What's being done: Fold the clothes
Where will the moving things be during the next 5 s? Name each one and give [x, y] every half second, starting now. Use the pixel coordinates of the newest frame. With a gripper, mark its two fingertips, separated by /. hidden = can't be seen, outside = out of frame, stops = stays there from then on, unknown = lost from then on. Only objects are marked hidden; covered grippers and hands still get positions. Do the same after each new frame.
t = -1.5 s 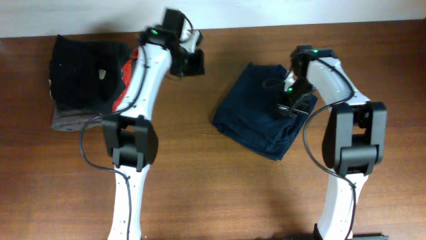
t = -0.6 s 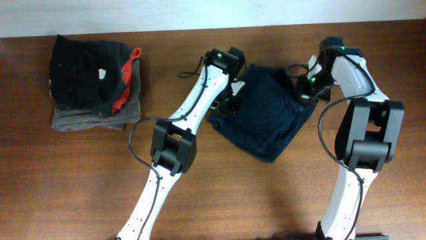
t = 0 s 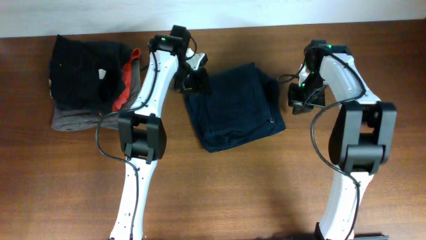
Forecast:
robot's left gripper: [203, 93]/[213, 91] [185, 67]/[212, 67] [175, 100]/[203, 94] [190, 120]/[213, 107] [216, 127]/[233, 113] [193, 137]/[214, 119] [209, 143]/[230, 127] [214, 128]/[229, 115] [196, 120]/[210, 105] [206, 113]/[221, 103] [213, 114]/[214, 114]
robot's right gripper: [293, 112]/[293, 112] [260, 97]/[261, 97] [263, 115]/[263, 115] stops

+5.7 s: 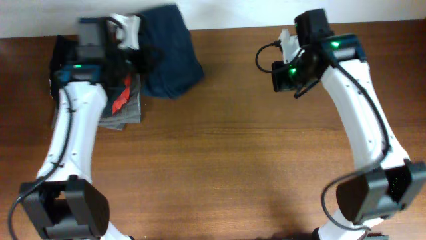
folded navy garment: [166, 53] [116, 60] [85, 62] [91, 63] [89, 70] stops
robot's left gripper: [157, 50]/[158, 50] [60, 54]/[61, 53] [59, 26]/[60, 25] [78, 54]/[78, 53] [63, 104]/[76, 79] [52, 52]/[52, 52] [91, 69]/[91, 69] [74, 51]/[82, 50] [89, 89]/[126, 97] stops
robot's right gripper: [275, 82]/[276, 82] [277, 86]/[278, 86] [279, 91]/[279, 91] [279, 91]/[280, 91] [280, 93]/[280, 93] [279, 90]/[279, 90] [277, 93]/[278, 93] [273, 93]/[275, 93] [296, 67]/[316, 62] [294, 76]/[336, 65] [291, 71]/[332, 61]

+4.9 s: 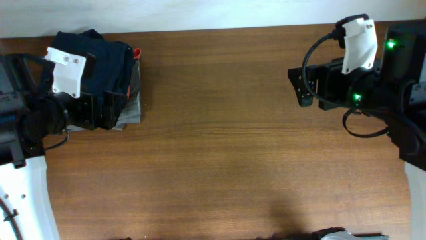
robot's left gripper: [89, 90]/[126, 99] [89, 91]/[126, 99] [89, 91]/[126, 99] [89, 91]/[126, 99] [89, 91]/[126, 99] [91, 79]/[131, 93] [130, 125]/[165, 144] [128, 149]/[163, 163] stops
robot's right gripper: [290, 73]/[330, 64] [304, 80]/[351, 61] [282, 152]/[316, 137] [277, 160]/[309, 147] stops

